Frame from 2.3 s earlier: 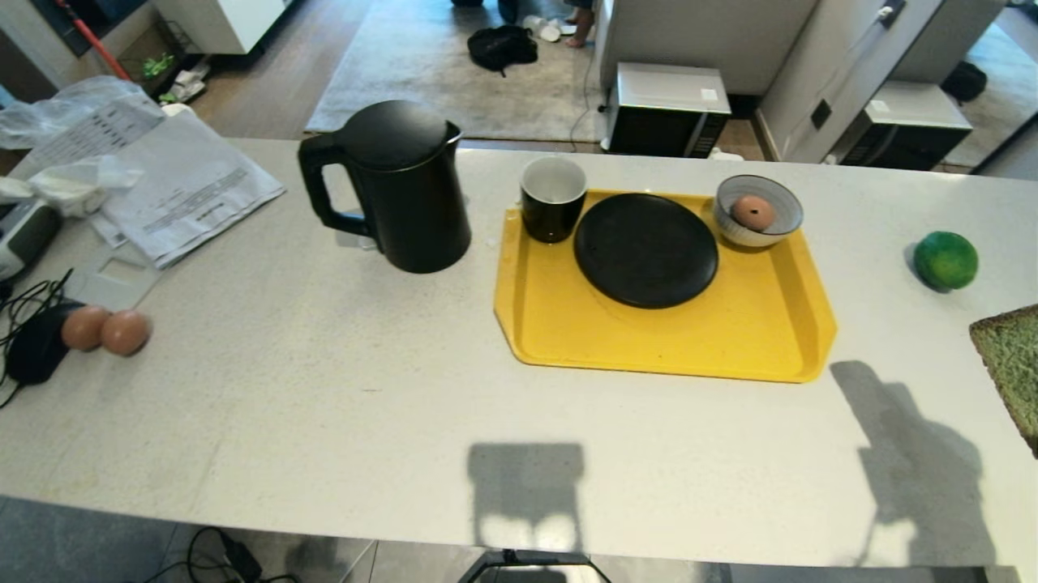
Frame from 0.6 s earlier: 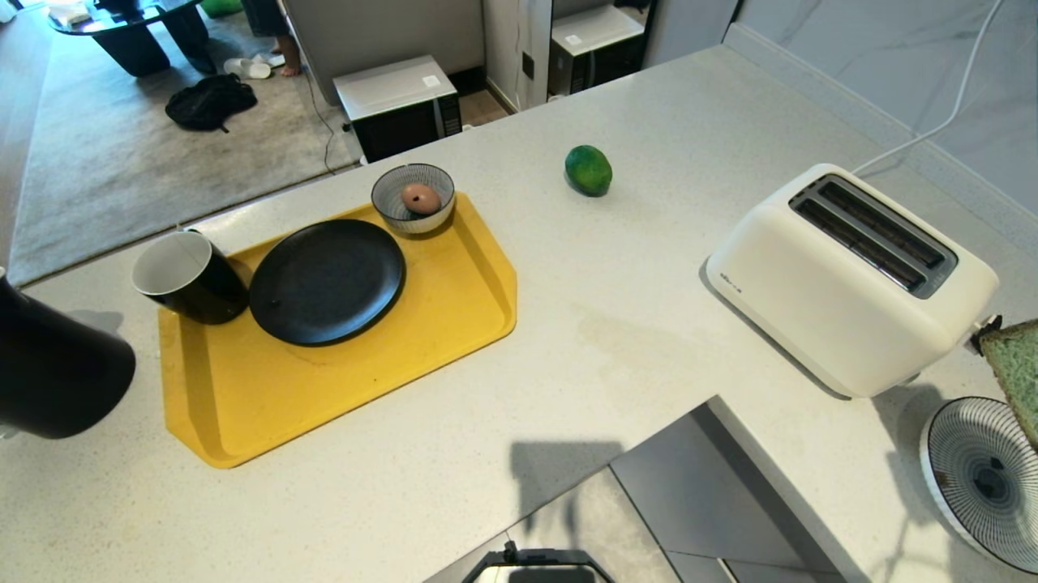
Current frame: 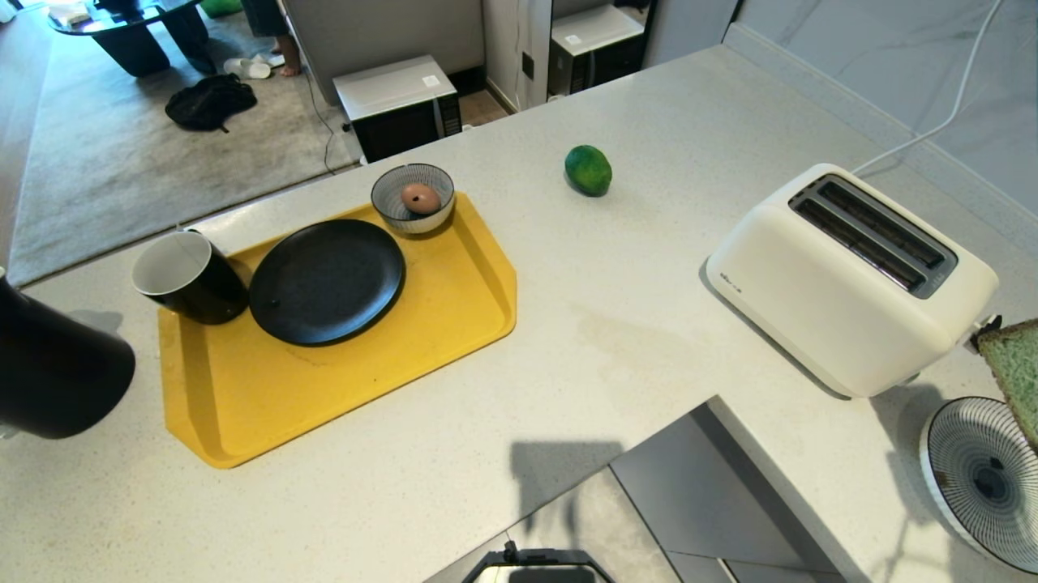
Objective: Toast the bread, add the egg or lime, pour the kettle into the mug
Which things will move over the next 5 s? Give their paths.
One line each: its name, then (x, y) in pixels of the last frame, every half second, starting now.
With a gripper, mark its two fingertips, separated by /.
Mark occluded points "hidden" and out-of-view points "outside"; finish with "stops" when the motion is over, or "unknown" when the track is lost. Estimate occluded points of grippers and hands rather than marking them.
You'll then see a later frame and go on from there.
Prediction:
green bread slice: (1027, 376) (1027, 375) (1027, 372) (1028, 365) (1027, 365) (1023, 367) (1018, 367) (1016, 368) (1016, 370) (1014, 371) (1013, 360)
toaster lever: (988, 327) (987, 328) (971, 334) (962, 338) (956, 341) (955, 342) (955, 342) (958, 352) (978, 388) (984, 400) (984, 400)

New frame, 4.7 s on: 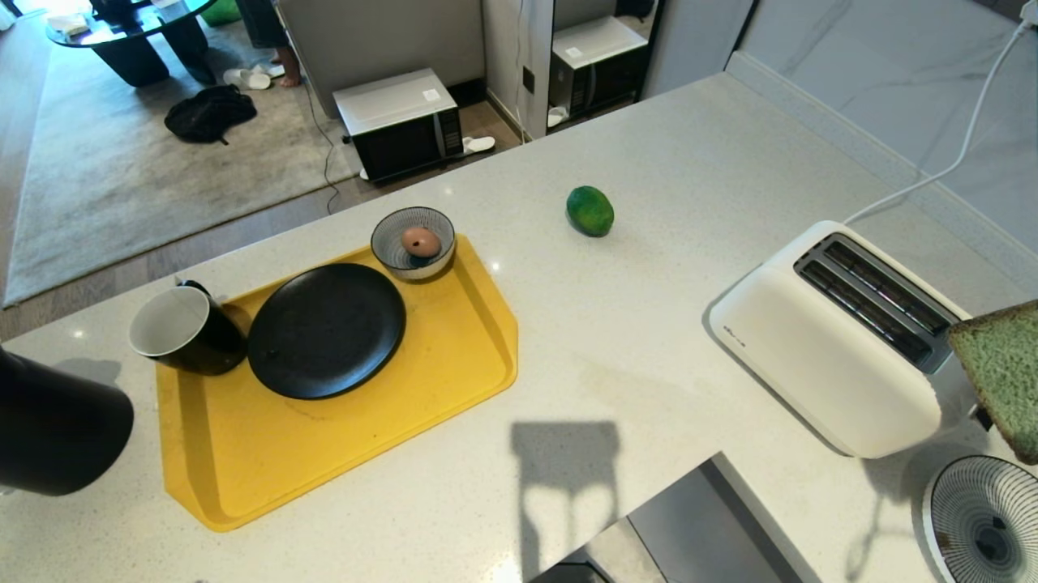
green bread slice: (1014, 371) (1012, 354) (1011, 328) (1009, 299) (1001, 265) (983, 240) (974, 229) (972, 250) (971, 266) (968, 278) (959, 277)
toaster lever: (984, 400) (984, 400) (997, 400) (1015, 401) (1028, 402) stops

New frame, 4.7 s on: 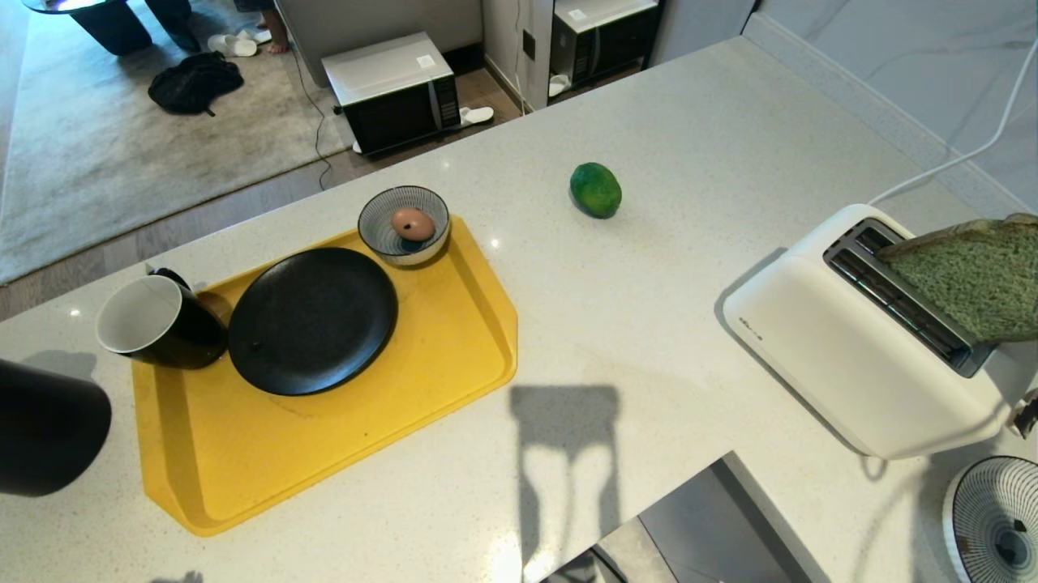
green bread slice: (968, 279) (954, 277) (943, 276) stops
robot's right gripper: outside outside (1017, 314)/outside outside outside outside outside outside outside outside outside

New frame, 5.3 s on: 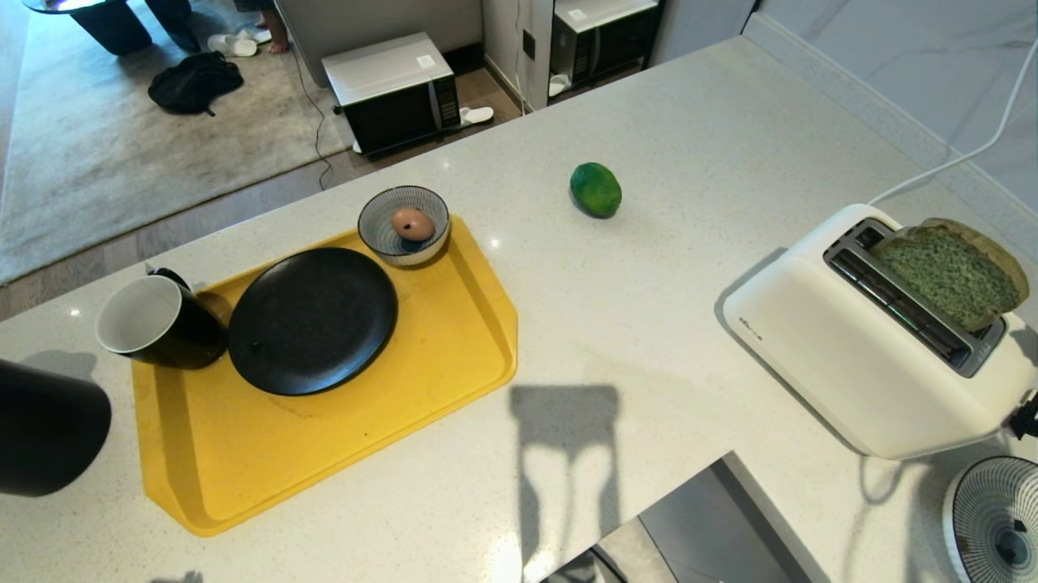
green bread slice: (941, 279) (933, 284) (927, 286) (923, 288) (918, 290) stops
toaster lever: (1023, 410) (1013, 419) (1005, 424) (999, 427) (993, 429) (985, 434) stops
robot's right gripper: outside (1026, 442)/(1028, 442) (1016, 441)/(1017, 441) (1011, 441)/(1013, 441) (995, 437)/(997, 437) (989, 440)/(990, 440) stops

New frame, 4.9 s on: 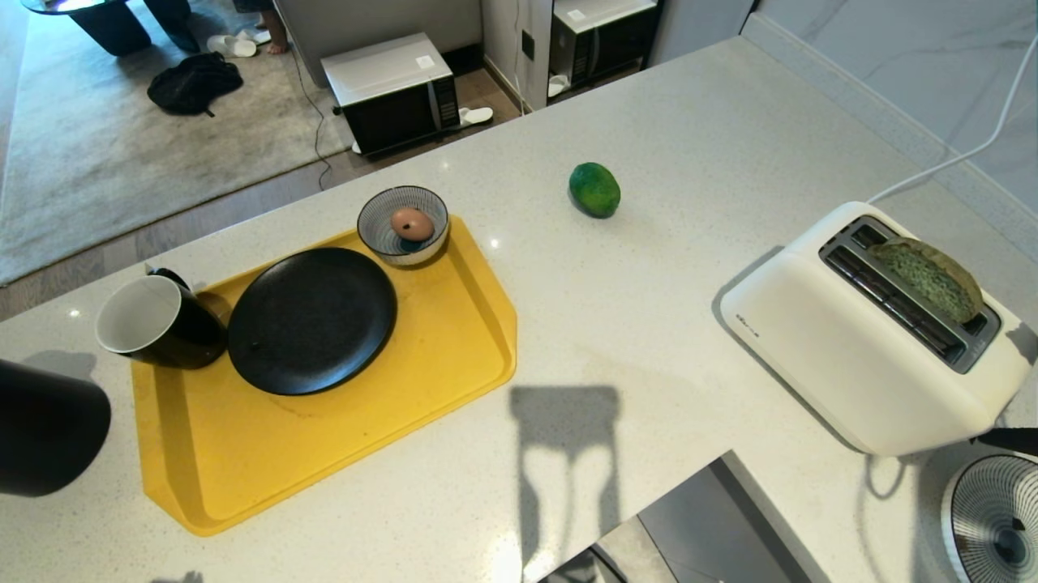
green bread slice: (911, 291) (911, 291) (911, 291) (913, 291) (924, 286) (935, 279) stops
toaster lever: (981, 436) (981, 436) (981, 436) (983, 434) (999, 422) (1016, 409) (1023, 402) stops
robot's right gripper: (987, 437)/(988, 437) (987, 438)/(988, 438) (988, 438)/(989, 438) (988, 438)/(989, 438) (999, 431)/(1000, 431) (1035, 421)/(1036, 421) outside outside outside (1036, 328)/outside (1003, 328)/outside

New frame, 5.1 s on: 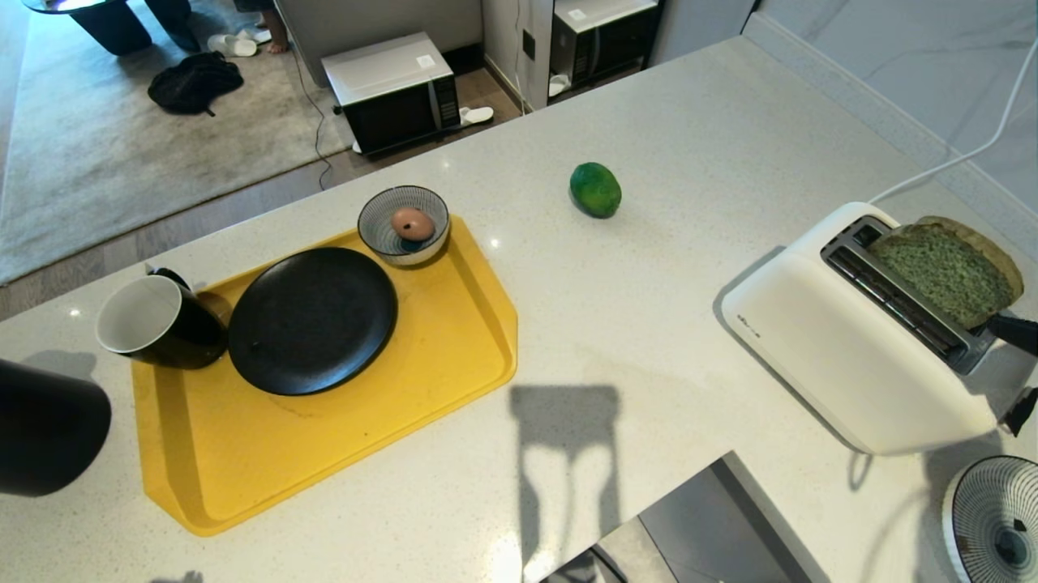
green bread slice: (939, 277) (941, 275) (942, 274) (955, 246) (970, 225) (998, 253) (1012, 255) (1025, 246) (1025, 248) (993, 258) (939, 269)
robot's right gripper: (999, 326)/outside (966, 302)/outside (963, 282)/(995, 271) (1002, 253)/(1005, 252) outside outside outside outside outside outside (973, 286)/(977, 283)

